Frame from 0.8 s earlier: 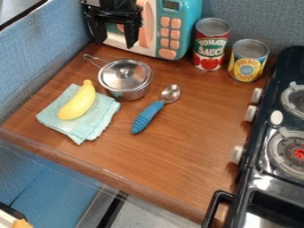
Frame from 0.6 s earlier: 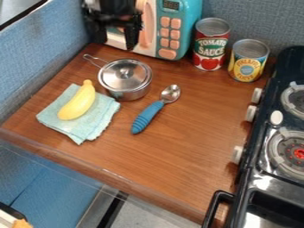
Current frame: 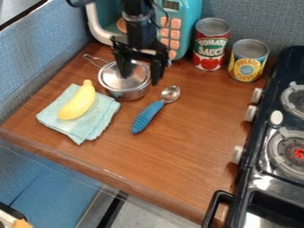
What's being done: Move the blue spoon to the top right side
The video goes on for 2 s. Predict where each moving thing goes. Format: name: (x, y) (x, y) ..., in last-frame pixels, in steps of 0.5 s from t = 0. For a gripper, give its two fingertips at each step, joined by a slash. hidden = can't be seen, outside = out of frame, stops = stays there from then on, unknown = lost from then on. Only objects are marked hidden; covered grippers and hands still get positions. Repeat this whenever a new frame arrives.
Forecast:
blue-handled spoon: (155, 109) (159, 108) (176, 103) (193, 98) (210, 93)
black robot gripper: (125, 78)/(155, 85) (136, 97)/(163, 106) (156, 98)/(179, 106) (177, 99)/(196, 106) (197, 100)/(212, 106)

